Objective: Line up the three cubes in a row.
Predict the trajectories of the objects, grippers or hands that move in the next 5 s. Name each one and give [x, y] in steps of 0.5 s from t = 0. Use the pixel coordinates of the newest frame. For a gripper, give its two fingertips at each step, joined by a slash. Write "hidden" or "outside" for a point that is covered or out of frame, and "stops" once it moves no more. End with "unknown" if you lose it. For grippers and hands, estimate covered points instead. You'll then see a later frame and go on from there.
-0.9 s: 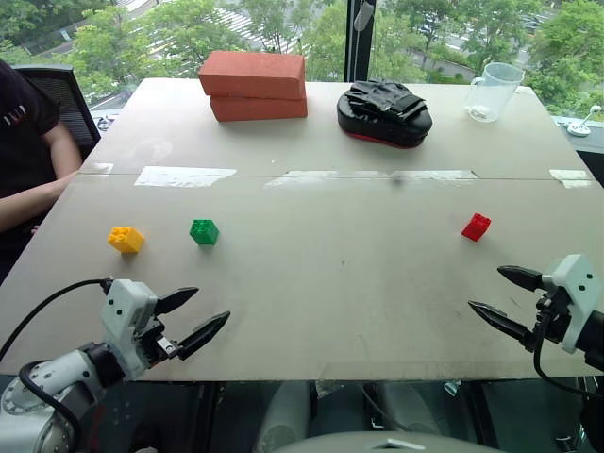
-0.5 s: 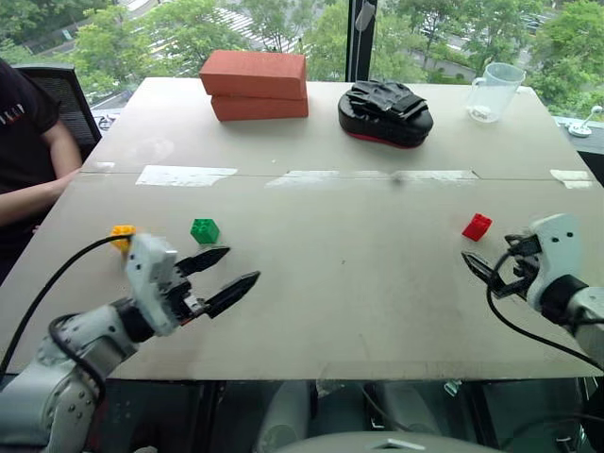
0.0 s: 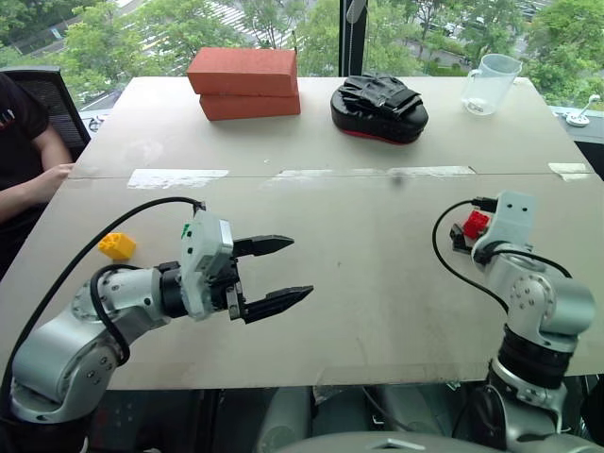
red cube: [475, 225] [472, 223] [392, 227] [355, 233] [351, 237] [353, 237] [358, 236] stops
green cube: [195, 236] [192, 238] [190, 239] [190, 239] [192, 238] [193, 237] [198, 234] [238, 223] [286, 225] [310, 234] [314, 239]
yellow cube: [117, 246] [114, 248] [111, 250] [111, 249] [112, 248] [114, 247] [120, 242] hidden [122, 241] [123, 239] [126, 237]
left gripper: [294, 241]/[313, 287] [293, 246]/[313, 291] [265, 264]/[288, 306] [248, 278]/[272, 320] [244, 281]/[269, 324] [227, 266]/[255, 300] [186, 232]/[224, 239] [234, 216]/[260, 226] [294, 219]/[304, 236] [320, 227]/[321, 248] [302, 227]/[304, 253]
right gripper: [493, 223]/[454, 227] [482, 219]/[462, 218] [394, 215]/[384, 231] [350, 219]/[348, 241] [345, 220]/[345, 250] [350, 214]/[347, 255] [360, 210]/[352, 263] [392, 220]/[377, 271] [423, 229]/[403, 277] [435, 235]/[411, 284] [427, 242]/[405, 293]

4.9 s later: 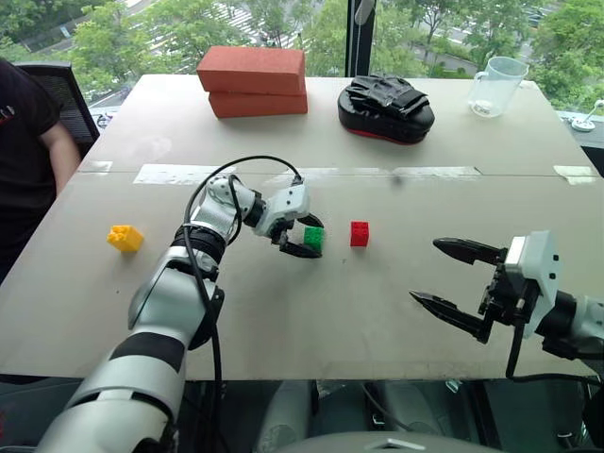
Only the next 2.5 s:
yellow cube: [125, 238] [131, 235] [138, 231] [142, 229] [192, 231] [265, 232]
left gripper: [324, 226]/[322, 256] [215, 229]/[234, 243] [107, 231]/[145, 230] [127, 226]/[156, 227] [193, 225]/[208, 235] [271, 223]/[276, 244]
right gripper: [432, 242]/[409, 292] [405, 242]/[391, 298] [378, 243]/[373, 304] [380, 243]/[374, 308] [393, 242]/[382, 304] [415, 240]/[397, 294]

